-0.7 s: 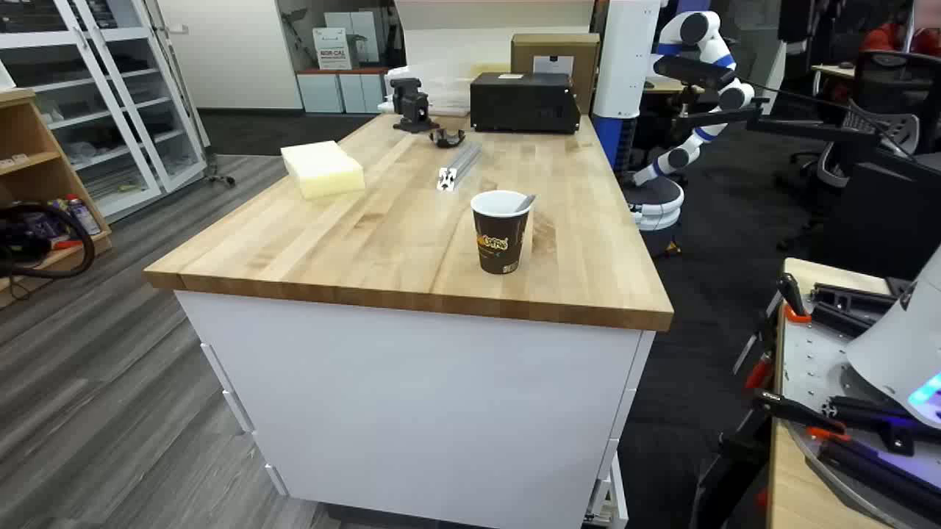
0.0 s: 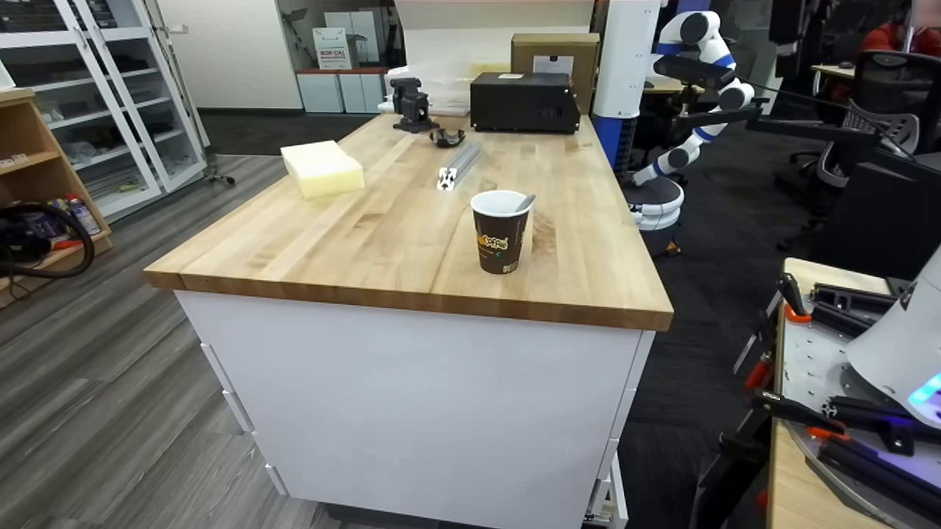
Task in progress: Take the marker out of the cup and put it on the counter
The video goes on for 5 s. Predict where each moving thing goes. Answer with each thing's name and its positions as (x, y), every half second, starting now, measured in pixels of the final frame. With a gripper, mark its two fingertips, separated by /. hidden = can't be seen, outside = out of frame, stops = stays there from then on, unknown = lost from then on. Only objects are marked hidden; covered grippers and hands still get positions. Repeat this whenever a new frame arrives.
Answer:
gripper: (805, 56)/(785, 75) (703, 65)/(687, 78) (619, 92)/(617, 91) (587, 133)/(606, 125) (547, 186)/(565, 197) (537, 205)/(558, 227) (532, 205)/(554, 228) (526, 176)/(548, 197) (530, 183)/(547, 202) (527, 187)/(539, 203) (522, 187)/(532, 200)

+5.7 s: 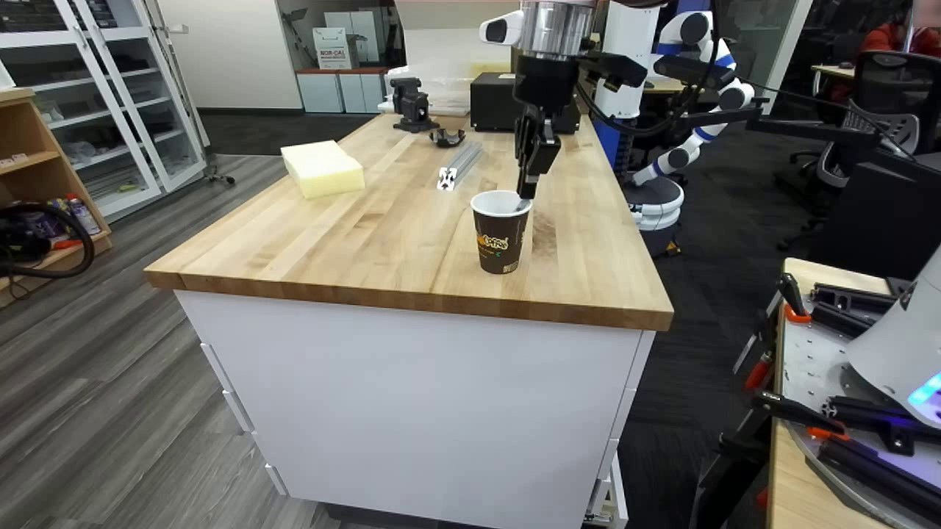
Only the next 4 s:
grey marker with black cap: (507, 225) (504, 222) (493, 205) (490, 176) (512, 151) (534, 127) (554, 121) (567, 168) (580, 214)
dark paper cup: (500, 232) (498, 232) (488, 233) (479, 234) stops
gripper: (524, 193)/(526, 196) (521, 192)/(523, 194) (510, 174)/(512, 177) (504, 136)/(506, 139) (513, 90)/(514, 93) (551, 86)/(550, 89) (565, 84)/(563, 86) (568, 96)/(561, 101) (570, 88)/(554, 98)

